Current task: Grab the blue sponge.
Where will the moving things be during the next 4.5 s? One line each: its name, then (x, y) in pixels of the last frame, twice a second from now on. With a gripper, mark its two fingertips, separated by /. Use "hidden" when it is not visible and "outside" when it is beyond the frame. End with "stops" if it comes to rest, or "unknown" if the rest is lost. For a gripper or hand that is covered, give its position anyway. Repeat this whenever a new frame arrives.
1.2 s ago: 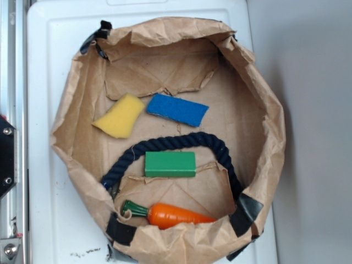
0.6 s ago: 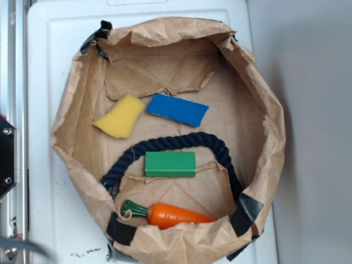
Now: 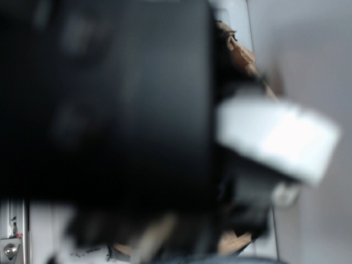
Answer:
blue sponge: hidden hidden hidden hidden hidden hidden (177, 111) (175, 115) (172, 120) (168, 123)
robot's right gripper: (162, 158)/(162, 250) (174, 150)/(165, 242) (177, 132)/(165, 218) (193, 84)/(176, 149) (205, 88)/(186, 143) (190, 86)/(168, 134) (191, 97)/(169, 141) (188, 119)/(171, 152) (187, 124)/(173, 152) (178, 126)/(166, 159)

